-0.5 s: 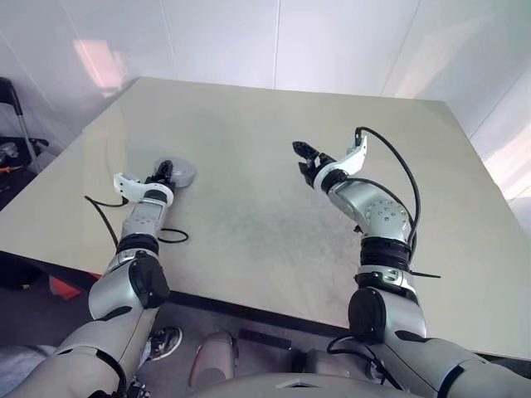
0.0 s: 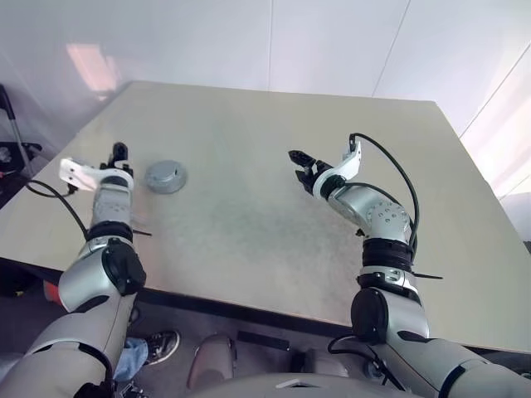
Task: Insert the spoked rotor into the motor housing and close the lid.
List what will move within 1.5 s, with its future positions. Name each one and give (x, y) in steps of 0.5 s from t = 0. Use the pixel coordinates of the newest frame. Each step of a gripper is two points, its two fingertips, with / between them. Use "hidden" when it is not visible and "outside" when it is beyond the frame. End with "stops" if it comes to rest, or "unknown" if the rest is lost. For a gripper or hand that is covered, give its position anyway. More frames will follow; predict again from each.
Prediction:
left gripper: (120, 143)/(115, 154) (244, 168)/(228, 167) (281, 188)/(263, 180) (284, 192)/(265, 182)
right gripper: (289, 152)/(295, 171) (336, 160)/(355, 161) (339, 186)/(359, 178) (336, 192)/(357, 182)

